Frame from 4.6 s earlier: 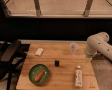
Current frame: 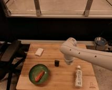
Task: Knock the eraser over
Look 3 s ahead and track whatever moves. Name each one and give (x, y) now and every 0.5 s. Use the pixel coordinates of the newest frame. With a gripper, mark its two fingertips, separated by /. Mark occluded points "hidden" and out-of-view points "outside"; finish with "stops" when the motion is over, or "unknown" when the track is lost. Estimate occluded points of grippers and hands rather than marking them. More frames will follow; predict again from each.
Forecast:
black eraser: (57, 63) (57, 63) (57, 63) (57, 63) (58, 62) (60, 60) (61, 59)
robot's right gripper: (69, 68)/(67, 65) (71, 68)/(69, 65) (69, 69)/(67, 66) (62, 69)/(61, 66) (56, 66)/(55, 63) (60, 61)/(58, 59) (61, 59)/(60, 57)

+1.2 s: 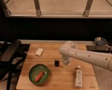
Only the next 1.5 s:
black eraser: (57, 63) (57, 63) (59, 61) (61, 59)
robot's right gripper: (66, 69)/(64, 66) (60, 68)/(59, 66) (56, 64)/(55, 62) (61, 59)/(59, 57)

